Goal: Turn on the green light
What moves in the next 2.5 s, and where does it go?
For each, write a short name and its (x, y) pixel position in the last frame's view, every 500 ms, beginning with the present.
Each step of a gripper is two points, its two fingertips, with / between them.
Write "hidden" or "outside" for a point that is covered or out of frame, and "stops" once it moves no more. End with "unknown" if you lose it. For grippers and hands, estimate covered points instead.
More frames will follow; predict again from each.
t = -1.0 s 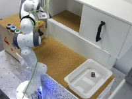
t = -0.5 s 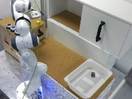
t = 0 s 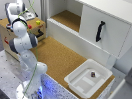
gripper: (25, 23)/(19, 25) (23, 24)/(21, 25) (21, 26)/(21, 26) (19, 26)/(19, 26) stops

